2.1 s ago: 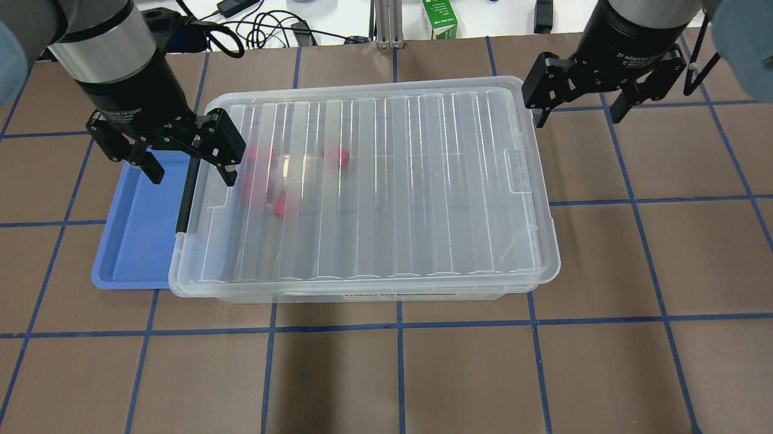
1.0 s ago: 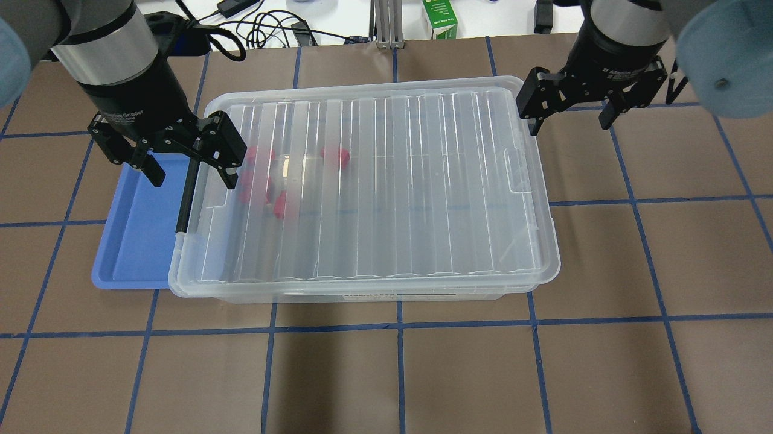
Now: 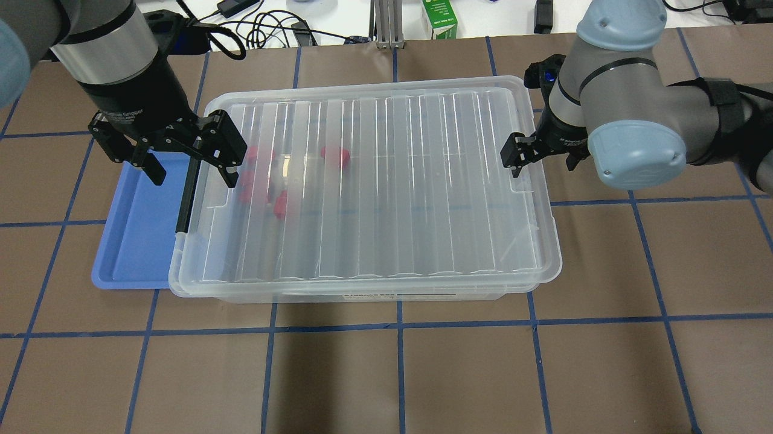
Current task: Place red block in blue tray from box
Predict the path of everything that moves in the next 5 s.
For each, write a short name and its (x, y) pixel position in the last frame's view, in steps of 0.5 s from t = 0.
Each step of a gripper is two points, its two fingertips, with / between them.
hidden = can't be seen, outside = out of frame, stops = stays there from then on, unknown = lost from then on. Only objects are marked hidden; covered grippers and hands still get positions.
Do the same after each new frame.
clear plastic lid: (368, 187) (387, 186) (406, 184) (438, 184) (471, 183) (496, 182) (511, 183) (517, 183) stops
robot's left gripper: (165, 180)/(232, 182) (166, 179)/(232, 181) (166, 179)/(232, 181) (167, 178)/(232, 180) (166, 178)/(231, 179) (169, 169)/(230, 169) (199, 170)/(253, 169) (220, 181)/(258, 180) (234, 192)/(269, 191) (247, 198)/(279, 198) (263, 206)/(294, 207)
robot's right gripper: (517, 171)/(567, 165) (536, 166)/(586, 161) (563, 162)/(613, 157) (591, 160)/(641, 151) (628, 162)/(677, 150) (655, 164)/(704, 150) (672, 166)/(721, 152) (678, 165)/(728, 152) (695, 144)/(748, 130) (742, 120)/outside (753, 121)/outside

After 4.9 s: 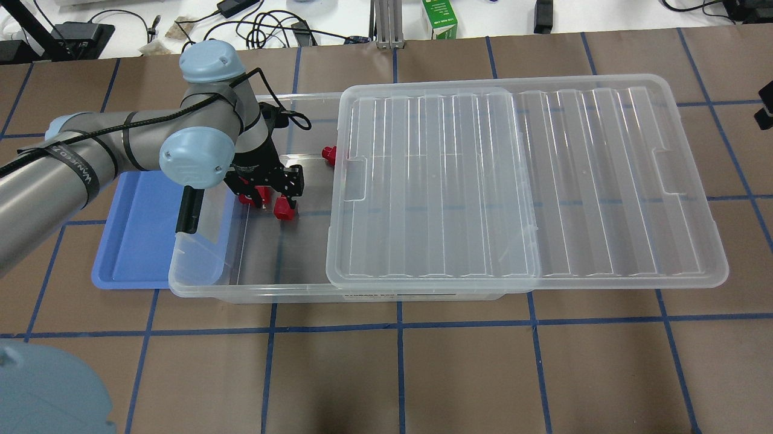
red block: (285, 206) (285, 206) (285, 206) (283, 197) (265, 165) (206, 124) (133, 142) (139, 170) (154, 194) (163, 202) (167, 205)
robot's left gripper: (261, 204)/(292, 205) (268, 210)/(298, 211) (273, 215)/(299, 215) (278, 205)/(293, 206) (262, 172)/(279, 172) (202, 132)/(221, 132) (124, 149)/(142, 148) (133, 180)/(149, 180) (149, 201)/(164, 201) (159, 209)/(173, 209) (161, 212)/(176, 212)
robot's right gripper: (762, 122)/outside (664, 108)/(737, 104) (559, 109)/(625, 108) (548, 104)/(612, 103) (548, 101)/(612, 99) (549, 101)/(613, 99) (550, 100)/(615, 98) (602, 88)/(667, 79) (700, 80)/(769, 64) (768, 90)/outside (743, 138)/outside

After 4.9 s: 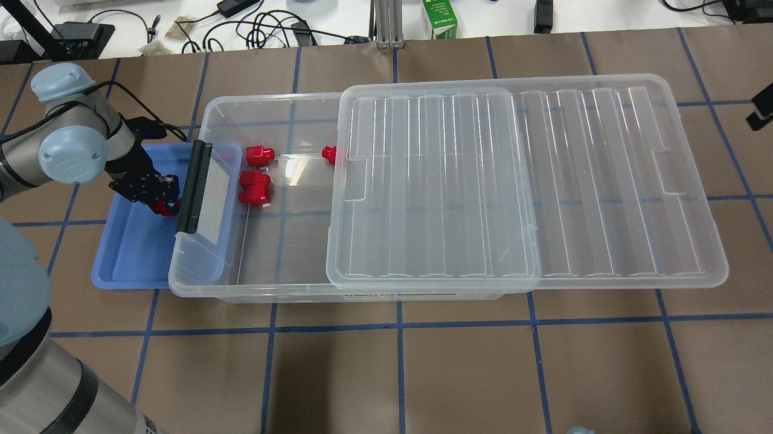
clear plastic lid: (518, 183) (518, 183) (517, 183) (510, 183) (486, 183) (451, 183) (416, 185) (383, 187) (368, 187) stops
robot's left gripper: (161, 212)/(175, 212) (148, 207)/(181, 207) (120, 180)/(162, 180) (106, 148)/(156, 145) (141, 147)/(199, 145) (158, 160)/(219, 160) (160, 172)/(221, 171) (157, 187)/(219, 186) stops
robot's right gripper: (754, 124)/outside (719, 163)/(770, 155) (703, 181)/(752, 175) (690, 181)/(741, 180) (663, 179)/(713, 179) (628, 171)/(680, 173) (592, 162)/(644, 166) (559, 161)/(611, 164) (545, 161)/(596, 164) (557, 138)/(613, 139) (582, 107)/(648, 110)

